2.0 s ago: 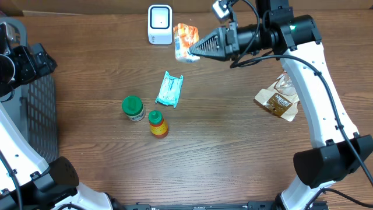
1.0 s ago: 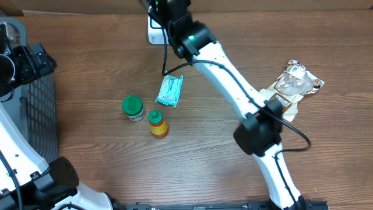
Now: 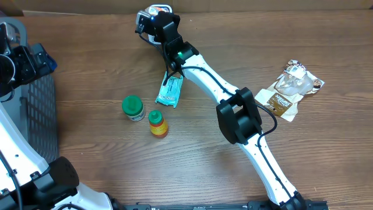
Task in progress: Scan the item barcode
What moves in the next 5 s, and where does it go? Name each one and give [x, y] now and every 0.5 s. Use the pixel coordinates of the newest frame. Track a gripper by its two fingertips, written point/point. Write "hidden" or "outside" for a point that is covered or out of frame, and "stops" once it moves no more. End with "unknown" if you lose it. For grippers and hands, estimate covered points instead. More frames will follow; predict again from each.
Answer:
small orange tissue pack: [157, 12] hidden [235, 22] [260, 60] [266, 77] [265, 80] stops
teal wipes packet: [170, 89] [170, 89] [170, 89] [170, 89] [170, 89] [170, 89] [170, 89] [166, 89] [177, 89] [197, 91] [202, 92]
robot's right gripper: [163, 14]/[163, 14] [164, 5]/[164, 5] [230, 25]/[230, 25] [268, 61]/[268, 61] [274, 87]/[284, 92] [240, 63]/[256, 70] [182, 82]/[196, 86] [168, 87]/[178, 89] [181, 90]/[181, 90] [220, 84]/[220, 84] [211, 73]/[226, 74]

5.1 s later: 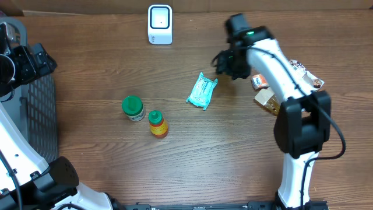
robot's right gripper: [218, 72]/[232, 75] [206, 82]/[218, 87] [202, 84]/[213, 88] [197, 85]/[206, 88] [201, 91]/[201, 91] [215, 72]/[215, 72] [196, 94]/[198, 93] [190, 85]/[207, 84] [199, 80]/[212, 81] [183, 107]/[197, 107] [211, 103]/[225, 105]

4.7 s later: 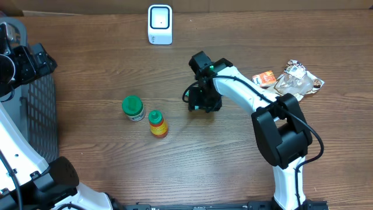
teal wipes packet: [201, 94] [202, 86] [202, 77] [203, 68] [202, 68] [197, 70] [198, 74] [205, 62] [212, 49] hidden hidden
robot's right gripper: [193, 109]/[207, 110] [221, 96]/[235, 99] [219, 70]/[234, 74] [211, 63]/[223, 70] [208, 67]/[216, 73] [203, 72]/[205, 73] [208, 82]/[208, 82] [220, 65]/[220, 65] [223, 67]/[223, 67] outside outside

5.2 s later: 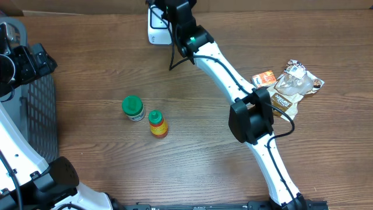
teal wipes packet: hidden [160, 6] [159, 5] [159, 4] hidden [266, 38] [291, 71] [297, 89] stops
robot's right gripper: outside [170, 10]/[170, 10] [169, 2]/[169, 2] [167, 2]/[167, 2] outside [266, 37]/[266, 37] [304, 75]/[304, 75] [295, 80]/[312, 90] [243, 65]/[263, 69] [175, 98]/[200, 86] [152, 111]/[176, 93]

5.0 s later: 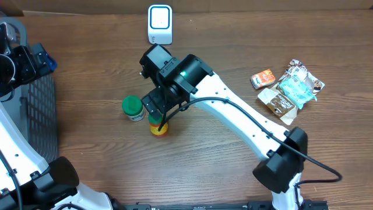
sauce bottle with green cap and yellow label: [158, 124] [159, 124] [161, 123] [165, 121] [170, 118] [176, 115] [178, 118] [180, 127] stops
robot's right gripper: [152, 111]/[176, 93] [145, 120]/[168, 101] [152, 124]/[172, 110] [161, 117]/[168, 112] [167, 119]/[170, 111] [176, 120]/[173, 111] [179, 119]/[176, 110] [180, 129]/[177, 120] [182, 134]/[175, 107] [175, 108]/[195, 86] [174, 106]/[198, 101]

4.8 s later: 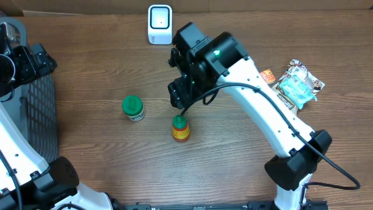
robot's right gripper: [175, 105]/[195, 97] [172, 104]/[197, 99] [169, 128]/[191, 118] [184, 132]/[208, 128] [210, 117]/[222, 128] [196, 119]/[207, 137] [188, 112]/[198, 132] [181, 115]/[191, 130] [181, 116]/[195, 124] [167, 124]/[190, 114] [172, 126]/[191, 114]

